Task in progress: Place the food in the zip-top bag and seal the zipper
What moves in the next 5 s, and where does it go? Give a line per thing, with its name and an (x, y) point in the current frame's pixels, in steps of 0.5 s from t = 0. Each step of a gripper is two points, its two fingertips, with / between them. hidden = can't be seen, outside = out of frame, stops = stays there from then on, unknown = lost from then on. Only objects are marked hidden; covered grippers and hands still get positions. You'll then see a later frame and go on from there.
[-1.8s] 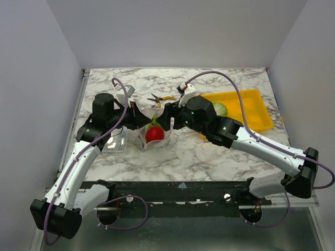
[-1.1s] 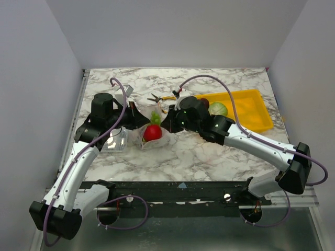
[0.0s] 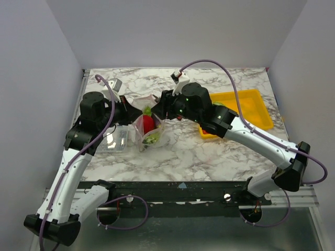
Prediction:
orange carrot: (215, 131) (215, 131) (215, 131) (216, 132) (217, 135) (216, 133) (216, 128) (199, 126) (168, 128) (154, 123) (155, 129)
dark red onion: hidden hidden (203, 105) (202, 108) (202, 113) stops
robot's left gripper: (142, 111)/(142, 111) (145, 113)/(145, 113) (146, 115)/(147, 115) stops
robot's right gripper: (152, 109)/(159, 107) (197, 106)/(216, 106) (209, 119)/(226, 125) (212, 121)/(225, 130) (212, 129)/(224, 137) (218, 129)/(220, 130) (223, 117)/(225, 119) (198, 109)/(199, 109) (159, 119)/(161, 117) (147, 113)/(149, 110) (147, 117)/(161, 106)

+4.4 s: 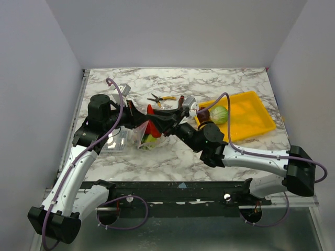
clear zip-top bag: (151, 128) (151, 128) (151, 128) (149, 129) (148, 131) (148, 136) (150, 142) stops
red tomato: (149, 124) (149, 125) (149, 125) (148, 128) (147, 132) (148, 138) (149, 142) stops
orange carrot: (153, 122) (155, 128) (156, 133) (155, 134) (153, 136) (154, 143) (154, 146) stops
green grapes: hidden hidden (154, 116) (154, 117) (153, 120) (153, 128) (155, 132) (155, 134) hidden hidden (156, 132)
green leafy stalks: (149, 139) (149, 139) (148, 140) (147, 143) (146, 148) (147, 153) (149, 158) stops
robot's left gripper: (148, 117)/(149, 117) (148, 116)/(148, 117) (148, 116)/(148, 116) (147, 120)/(147, 120) (142, 116)/(142, 116) (145, 123)/(145, 123) (150, 130)/(150, 130) (153, 130)/(153, 130) stops
robot's right gripper: (148, 113)/(150, 111) (144, 118)/(157, 106) (154, 117)/(166, 111) (157, 126)/(164, 123) (156, 117)/(156, 117) (154, 122)/(154, 122) (158, 135)/(162, 134) (158, 132)/(168, 126) (151, 147)/(154, 142) (152, 158)/(153, 151) (155, 143)/(157, 139)

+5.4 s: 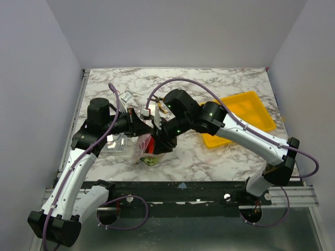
clear zip-top bag: (150, 144) (149, 144) (149, 143) (150, 143) (150, 143) (151, 143) (152, 143) (152, 142) (148, 134) (148, 130) (149, 129)
red tomato: (148, 143) (147, 144) (147, 143) (148, 142) (148, 141) (149, 140) (151, 139) (151, 138) (146, 133) (145, 131) (147, 130)
orange carrot: (152, 145) (151, 146) (151, 146) (152, 145) (153, 145) (155, 144) (158, 143) (158, 142) (156, 132) (156, 128) (156, 128)
green grapes: hidden hidden hidden hidden hidden hidden (159, 131) (159, 128) (155, 123) (155, 120) (157, 120)
green leafy stalks: (150, 159) (149, 159) (148, 159) (149, 158) (150, 158) (151, 157) (149, 156) (148, 155) (143, 149) (144, 145) (144, 144)
robot's left gripper: (153, 129)/(153, 129) (153, 129)/(154, 129) (153, 128)/(154, 128) (153, 128)/(154, 128) (153, 128)/(154, 128) (154, 128)/(154, 128) (153, 127)/(154, 127) (153, 128)/(153, 128) (148, 117)/(154, 120) (148, 114)/(159, 123) (149, 116)/(149, 116)
robot's right gripper: (153, 154)/(154, 148) (150, 159)/(151, 152) (146, 159)/(146, 153) (145, 152)/(145, 152) (150, 139)/(150, 139) (151, 148)/(155, 134) (162, 123)/(177, 116) (163, 130)/(165, 130) (160, 114)/(160, 114) (157, 107)/(157, 107) (174, 99)/(186, 101)

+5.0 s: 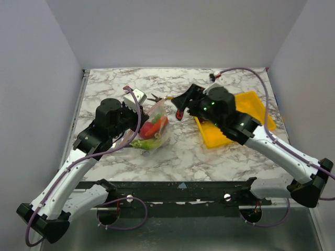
clear zip-top bag: (149, 129) (151, 130) (154, 131) (154, 132) (153, 135) (153, 136) (152, 135) (152, 135) (152, 136) stops
red tomato: (147, 130) (149, 132) (152, 133) (152, 134) stops
orange carrot: (156, 128) (160, 131) (162, 133) (163, 134) (163, 135) (163, 136) stops
green grapes: (157, 119) (163, 125) (166, 125) (167, 127) (167, 128) stops
robot's left gripper: (149, 116)/(149, 116) (155, 117)/(155, 117) (159, 120)/(159, 120) (159, 121)/(159, 122) (160, 121)/(160, 121) (168, 114)/(172, 119) (171, 115)/(171, 116) (171, 115)/(171, 116) (171, 116)/(171, 116) (171, 118)/(171, 118) (170, 119)/(171, 119)
robot's right gripper: (171, 100)/(183, 103) (171, 118)/(180, 102) (182, 120)/(185, 107) (180, 119)/(178, 111) (179, 114)/(179, 114) (178, 113)/(178, 113) (178, 113)/(177, 107) (177, 110)/(176, 105) (174, 109)/(174, 109) (171, 113)/(171, 113) (168, 119)/(167, 115)

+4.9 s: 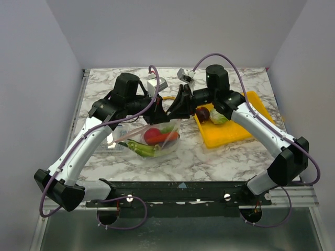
clear zip-top bag: (151, 138) (152, 138) (152, 138) (152, 138) (152, 137) (154, 132) (157, 133) (157, 132) (153, 128) (141, 113) (156, 124)
red tomato: (153, 136) (153, 136) (154, 136) (154, 135) (153, 135) (154, 134) (152, 136) (152, 134) (149, 130) (136, 115) (150, 119)
orange carrot: (163, 138) (164, 138) (164, 138) (164, 138) (163, 136) (164, 135) (164, 133) (163, 132) (159, 128) (146, 113) (164, 121)
green grapes: (167, 131) (168, 131) (168, 131) (169, 131) (169, 130) (170, 129) (166, 128) (166, 126) (162, 122) (147, 106) (156, 108)
green leafy stalks: (140, 147) (140, 147) (140, 147) (139, 147) (139, 145) (142, 144) (147, 146) (150, 144) (147, 139) (137, 123) (154, 137)
robot's left gripper: (170, 119)/(170, 119) (170, 119)/(170, 120) (170, 120)/(170, 120) (169, 114)/(173, 120) (171, 115)/(171, 116) (160, 113)/(161, 114) (146, 123)/(147, 124) (135, 130)/(136, 130) (127, 130)/(129, 131) (120, 105)/(125, 106) (117, 120)/(134, 130)
robot's right gripper: (167, 118)/(166, 114) (174, 118)/(173, 115) (173, 118)/(173, 117) (171, 116)/(171, 116) (171, 116)/(171, 116) (172, 106)/(172, 106) (174, 101)/(174, 101) (177, 99)/(177, 99) (174, 97)/(174, 97) (157, 73)/(157, 73) (176, 114)/(176, 114)

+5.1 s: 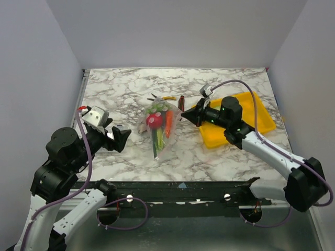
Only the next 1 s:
clear zip-top bag: (160, 127) (166, 138) (172, 142)
red tomato: (154, 120) (165, 130) (171, 133)
orange carrot: (169, 123) (176, 141) (178, 144)
green grapes: (158, 109) (172, 121) (176, 123)
green leafy stalks: (158, 140) (160, 150) (164, 152)
robot's right gripper: (181, 114)/(181, 114) (193, 146)/(193, 146) (198, 141)/(209, 139)

